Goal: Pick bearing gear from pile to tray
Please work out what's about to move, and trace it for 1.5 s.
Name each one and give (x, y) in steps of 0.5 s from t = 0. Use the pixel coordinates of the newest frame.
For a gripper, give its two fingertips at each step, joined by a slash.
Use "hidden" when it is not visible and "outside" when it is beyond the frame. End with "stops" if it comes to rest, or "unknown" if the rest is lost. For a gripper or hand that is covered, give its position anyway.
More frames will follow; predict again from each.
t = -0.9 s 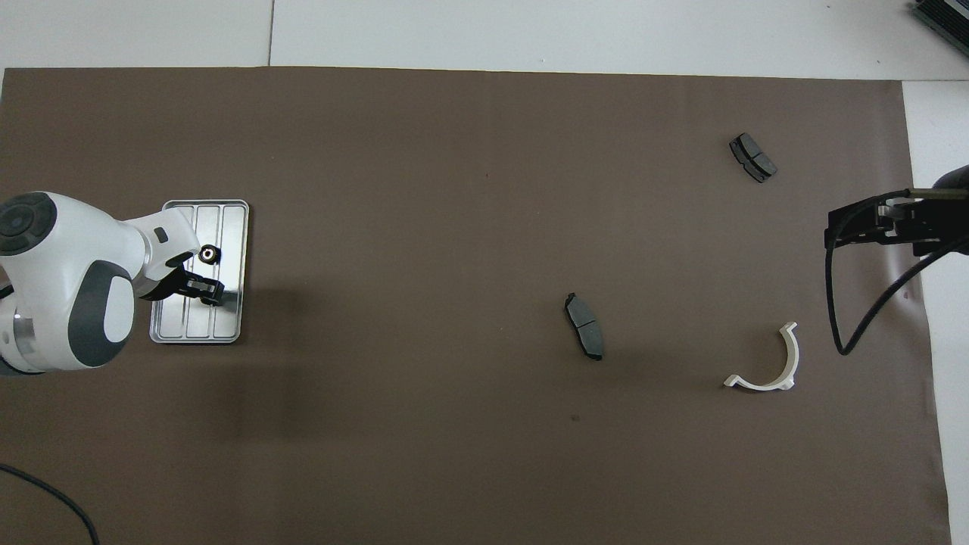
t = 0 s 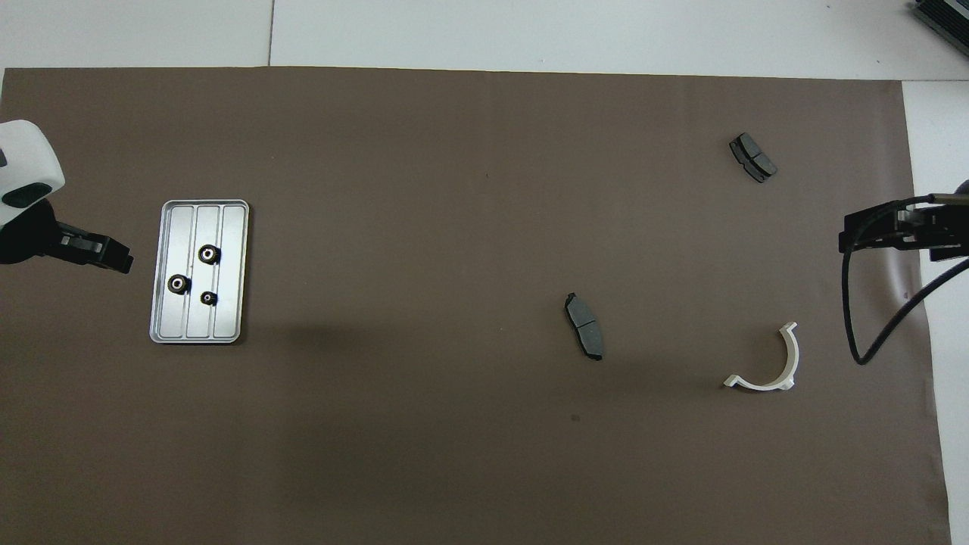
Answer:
robot's left gripper: (122, 262)/(80, 254) (88, 258)/(12, 243) (88, 256)/(7, 238) (87, 255)/(5, 238)

